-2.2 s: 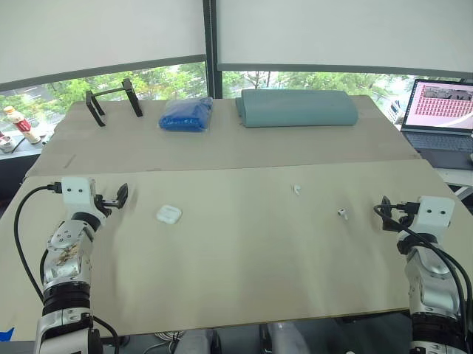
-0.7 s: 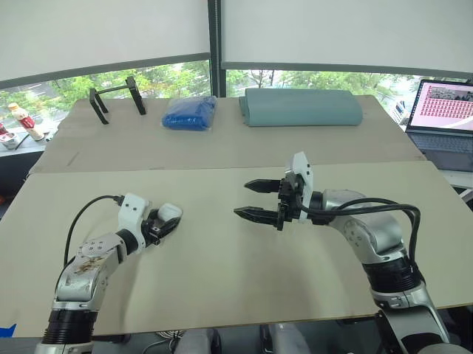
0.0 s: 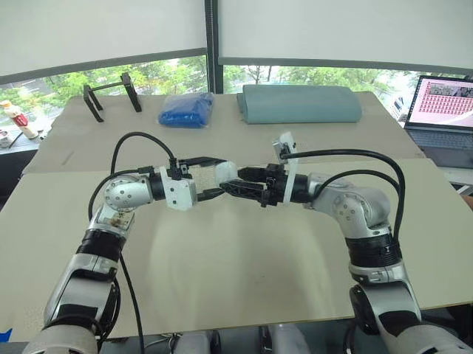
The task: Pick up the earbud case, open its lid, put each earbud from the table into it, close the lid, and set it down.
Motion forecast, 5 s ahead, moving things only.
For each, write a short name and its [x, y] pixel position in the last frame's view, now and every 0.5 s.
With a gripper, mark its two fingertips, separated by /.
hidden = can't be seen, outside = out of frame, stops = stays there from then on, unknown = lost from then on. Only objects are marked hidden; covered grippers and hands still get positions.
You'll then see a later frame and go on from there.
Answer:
white earbud case: [226, 174] [234, 172] [238, 180] [243, 189] [235, 191] [234, 190] [233, 181] [234, 175] [228, 149] [220, 140] [216, 138]
left gripper: [225, 191]/[227, 161] [231, 190]/[236, 158] [230, 190]/[232, 165] [229, 190]/[229, 172] [230, 197]/[230, 182] [232, 195]/[230, 183] [231, 185]/[227, 174] [231, 183]/[225, 172] [230, 158]/[219, 150] [224, 149]/[213, 143] [222, 147]/[210, 142]
right gripper: [220, 185]/[236, 173] [220, 181]/[238, 172] [228, 189]/[243, 178] [236, 197]/[248, 185] [230, 199]/[242, 185] [231, 198]/[241, 178] [236, 192]/[249, 168] [245, 162]/[266, 147] [280, 169]/[303, 160] [288, 182]/[306, 177] [293, 193]/[303, 191]

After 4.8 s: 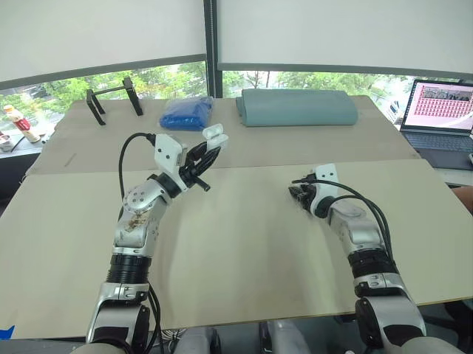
white earbud case: [215, 138] [217, 138] [210, 144] [213, 150] [215, 153] [214, 155] [214, 156] [215, 156] [218, 158] [225, 156] [232, 150]
white earbud: [297, 190] hidden hidden [420, 276] [425, 278] [427, 279] [423, 276] [419, 275] [359, 213] [303, 166] [274, 154]
left gripper: [221, 147]/[209, 142] [222, 147]/[211, 142] [217, 152]/[205, 149] [219, 158]/[207, 154] [221, 161]/[208, 157] [220, 163]/[207, 160] [220, 164]/[208, 161] [221, 164]/[208, 161] [224, 166]/[211, 163] [231, 165]/[218, 161] [238, 160]/[226, 155]
right gripper: [289, 188]/[302, 186] [299, 200]/[305, 198] [396, 260]/[402, 254] [409, 274]/[413, 260] [420, 283]/[421, 266] [426, 286]/[427, 269] [421, 283]/[423, 270] [416, 280]/[420, 270] [355, 218]/[361, 211] [298, 170]/[306, 164] [269, 157]/[278, 153]

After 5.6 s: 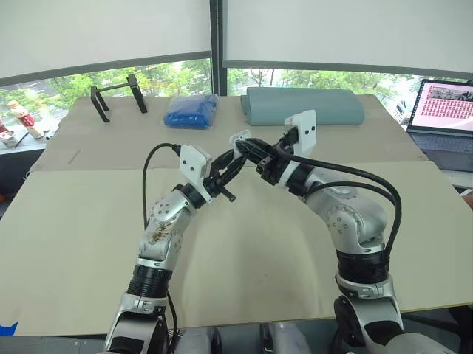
white earbud case: [242, 144] [243, 148] [243, 150] [244, 150] [244, 150] [243, 150] [240, 151] [238, 158] [228, 157] [222, 152] [234, 158]
white earbud: [239, 141] [238, 143] [240, 144] [241, 144] [239, 146] [240, 148] hidden hidden hidden hidden [397, 285]
left gripper: [247, 155]/[235, 149] [247, 159]/[236, 152] [248, 160]/[237, 153] [249, 160]/[237, 153] [248, 161]/[236, 154] [247, 161]/[236, 154] [245, 161]/[233, 155] [242, 166]/[230, 161] [232, 165]/[220, 160] [227, 160]/[215, 156] [238, 168]/[226, 162]
right gripper: [235, 142]/[244, 139] [234, 146]/[244, 142] [238, 144]/[248, 141] [238, 142]/[247, 138] [234, 149]/[244, 143] [237, 146]/[245, 142] [243, 133]/[250, 132] [256, 125]/[275, 121] [256, 138]/[285, 130] [288, 151]/[319, 141] [358, 175]/[389, 164]

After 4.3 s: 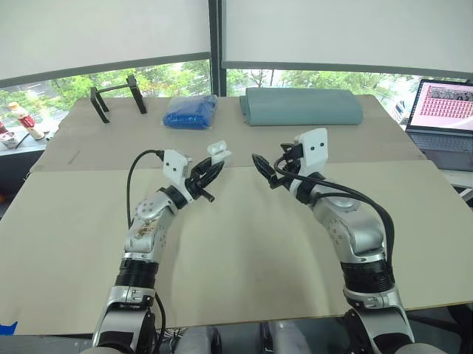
white earbud case: [220, 153] [226, 150] [245, 170] [264, 185] [271, 192] [268, 193] [268, 193] [264, 194] stops
white earbud: hidden [397, 285] [398, 286] [397, 285] [396, 283] hidden hidden [370, 263] [371, 263] [366, 260] [360, 256]
left gripper: [224, 161]/[212, 157] [231, 160]/[219, 154] [248, 180]/[236, 173] [267, 196]/[254, 187] [272, 203]/[260, 193] [270, 204]/[257, 195] [270, 204]/[257, 195] [267, 205]/[254, 195] stops
right gripper: [252, 154]/[281, 145] [341, 146]/[375, 136] [382, 219]/[410, 206] [386, 272]/[417, 260] [378, 285]/[402, 274] [381, 280]/[392, 274] [375, 268]/[383, 264] [364, 267]/[374, 255] [363, 272]/[369, 256] [358, 268]/[364, 254] [354, 260]/[359, 253]

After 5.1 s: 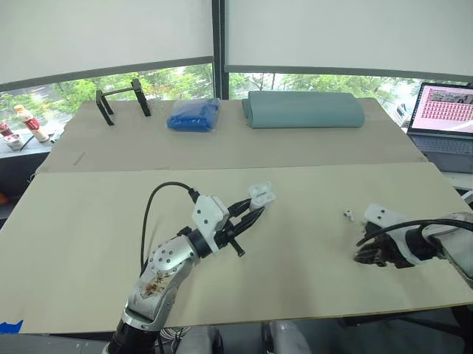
white earbud case: [262, 196] [256, 158] [255, 138] [256, 137] [255, 139] [251, 147] [246, 151] [243, 152] [241, 153] [241, 155] [242, 158]
white earbud: [358, 255] hidden [253, 134] [253, 136] [252, 141] [248, 150] [243, 154] [240, 155] [239, 156] [238, 158] [240, 161]
white earbud: [349, 215] hidden hidden hidden hidden [350, 215] [352, 217] [354, 219] [356, 220] hidden [404, 263]
left gripper: [265, 206]/[252, 198] [261, 169]/[249, 164] [260, 150]/[248, 145] [261, 150]/[248, 144] [261, 151]/[249, 145] [256, 157]/[243, 152] [251, 161]/[238, 156] [248, 161]/[235, 157] [247, 162]/[234, 159] [246, 165]/[233, 161] [247, 167]/[235, 163]
right gripper: [353, 259]/[358, 252] [275, 160]/[281, 158] [249, 127]/[256, 127] [250, 131]/[258, 131] [260, 134]/[268, 134] [330, 177]/[339, 173] [346, 203]/[357, 199] [349, 213]/[359, 209] [363, 229]/[370, 224] [387, 257]/[393, 248] [381, 256]/[386, 245]

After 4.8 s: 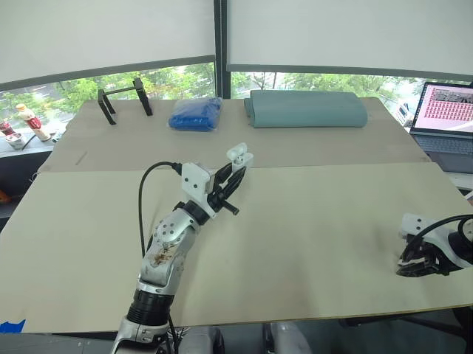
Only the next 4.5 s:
white earbud case: [240, 157] [245, 159] [250, 160] [256, 154] [263, 148] [263, 147] [267, 162] [275, 187] [273, 202] [260, 210]
white earbud: [238, 160] [243, 162] [248, 163] [254, 157] [260, 152] [260, 151] [263, 164] hidden hidden hidden
white earbud: [404, 263] hidden hidden hidden [270, 144] [269, 147] [274, 162] hidden hidden hidden
left gripper: [245, 167]/[233, 162] [250, 168]/[237, 164] [255, 170]/[242, 165] [261, 164]/[248, 160] [267, 159]/[254, 154] [268, 158]/[255, 153] [269, 173]/[256, 165] [275, 196]/[262, 185] [273, 207]/[260, 199] [264, 212]/[255, 208]
right gripper: [396, 272]/[401, 260] [359, 233]/[365, 223] [321, 193]/[329, 187] [296, 167]/[304, 161] [271, 142]/[279, 136] [265, 144]/[278, 135] [292, 144]/[301, 141] [281, 168]/[289, 165] [281, 193]/[291, 184] [286, 219]/[300, 198]

